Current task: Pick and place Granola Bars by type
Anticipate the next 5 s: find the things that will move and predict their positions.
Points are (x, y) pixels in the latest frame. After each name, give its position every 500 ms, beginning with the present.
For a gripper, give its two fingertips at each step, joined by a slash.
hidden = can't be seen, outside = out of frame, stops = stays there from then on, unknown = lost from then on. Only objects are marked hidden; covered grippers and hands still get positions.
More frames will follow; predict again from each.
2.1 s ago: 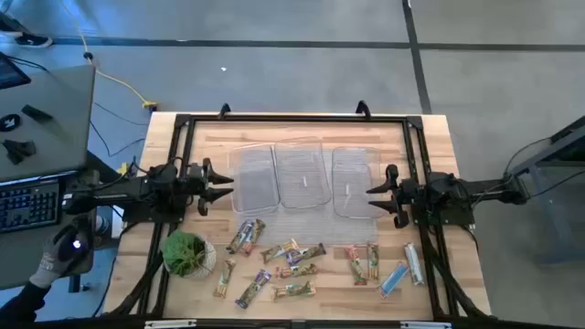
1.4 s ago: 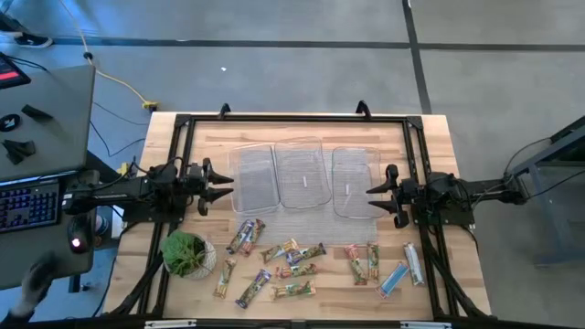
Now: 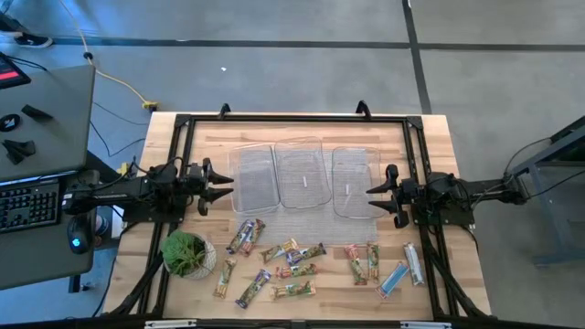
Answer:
robot's right gripper: (368, 202)/(367, 194) (368, 202)/(367, 194) (368, 202)/(367, 194) (368, 202)/(367, 194) (369, 185)/(370, 176) (401, 180)/(400, 169) (370, 198)/(367, 189) (397, 232)/(399, 225) (406, 253)/(409, 246) (405, 246)/(407, 239) (406, 247)/(407, 241)

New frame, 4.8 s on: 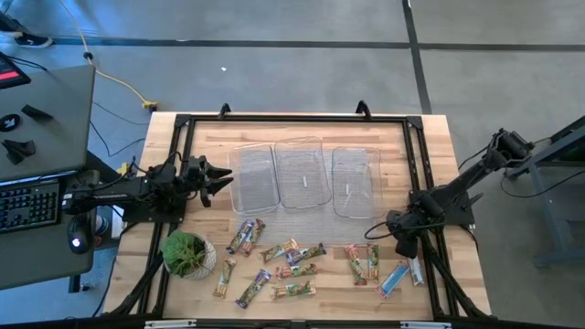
silver-backed granola bar: (413, 263) (413, 263) (412, 260) (410, 267) (409, 266) (409, 265) (411, 263) (411, 262) (405, 262) (394, 224) (382, 186)
blue snack bar: (393, 279) (393, 279) (393, 279) (393, 279) (393, 279) (392, 280) (392, 280) (391, 281) (388, 286) (384, 291) (380, 297)
clear plastic container: (357, 182) (357, 182) (357, 182) (357, 182) (357, 182) (357, 182) (357, 182) (357, 182) (357, 180) (357, 169) (357, 158)
robot's right gripper: (404, 246)/(406, 239) (405, 246)/(407, 239) (406, 244)/(407, 242) (397, 247)/(397, 247) (398, 251)/(398, 250) (400, 254)/(405, 248) (399, 257)/(407, 248) (400, 255)/(406, 249) (387, 270)/(387, 268) (348, 207)/(348, 206) (355, 153)/(355, 153)

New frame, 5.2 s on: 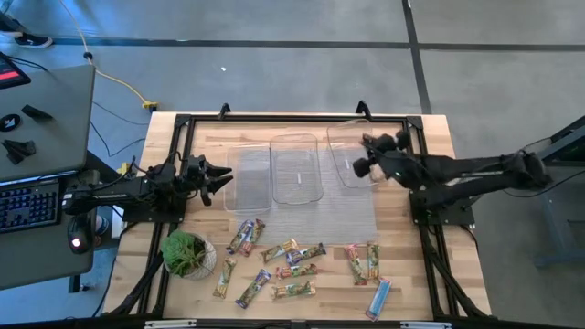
silver-backed granola bar: (378, 171) (360, 166) (357, 167) (352, 172) (348, 179) (344, 184) stops
clear plastic container: (356, 154) (357, 154) (357, 154) (356, 157) (352, 165) (350, 171) stops
robot's right gripper: (362, 140)/(362, 139) (345, 158)/(345, 158) (346, 158)/(349, 156) (352, 173)/(357, 167) (345, 199)/(348, 194) (331, 197)/(333, 192) (342, 223)/(342, 217) (380, 245)/(383, 240) (373, 245)/(376, 240) (371, 248)/(373, 243) (370, 247)/(371, 244)

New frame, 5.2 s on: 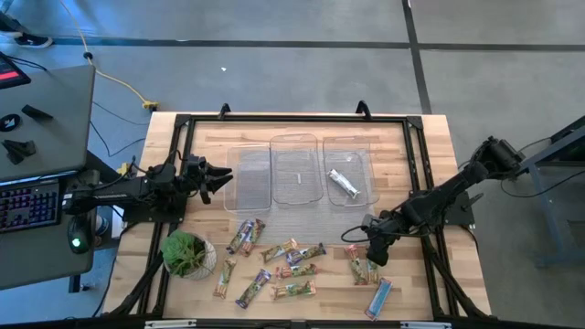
green and tan granola bar: (372, 266) (372, 266) (368, 268) (367, 269) (367, 269) (367, 269) (367, 269) (369, 276) (369, 273) (347, 268) (351, 269)
red and green granola bar: (356, 264) (356, 264) (355, 264) (355, 264) (355, 264) (355, 264) (355, 265) (356, 265) (356, 265) (334, 268) (334, 268)
robot's right gripper: (370, 248)/(371, 246) (370, 247)/(370, 246) (357, 245)/(357, 245) (371, 251)/(373, 247) (365, 251)/(369, 244) (363, 246)/(366, 241) (362, 251)/(365, 246) (364, 259)/(366, 255) (363, 259)/(363, 259) (337, 221)/(337, 221) (332, 211)/(332, 210)

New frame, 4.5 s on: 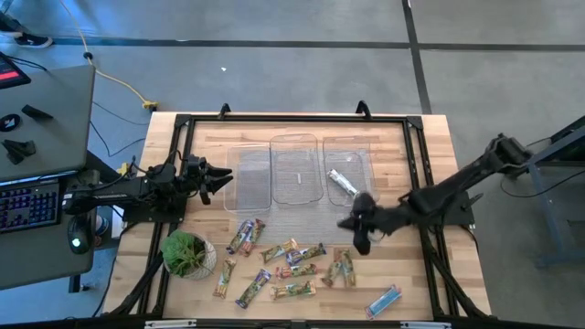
green and tan granola bar: (347, 268) (351, 269) (352, 272) (352, 272) (352, 272) (350, 272) (348, 268) (344, 256) (339, 252) (334, 242) (333, 230)
robot's right gripper: (337, 221)/(337, 221) (332, 211)/(332, 210) (356, 252)/(360, 246) (351, 268)/(358, 264) (352, 267)/(361, 264) (347, 265)/(355, 262) (343, 252)/(349, 249) (339, 245)/(343, 242) (338, 244)/(338, 244) (341, 230)/(341, 230) (337, 216)/(337, 216)

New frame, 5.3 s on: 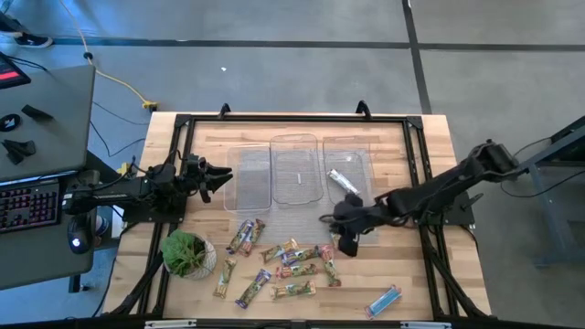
green and tan granola bar: (333, 230) (333, 230) (333, 230) (334, 232) (331, 233) (328, 234) (328, 236) (336, 216) (345, 192) (351, 181) (350, 181)
robot's right gripper: (330, 232)/(330, 229) (329, 241)/(335, 232) (331, 242)/(337, 233) (340, 235)/(346, 227) (336, 240)/(342, 231) (329, 243)/(332, 237) (334, 243)/(334, 242) (348, 185)/(349, 183) (345, 179)/(346, 177) (342, 176)/(345, 169) (316, 161)/(319, 154)

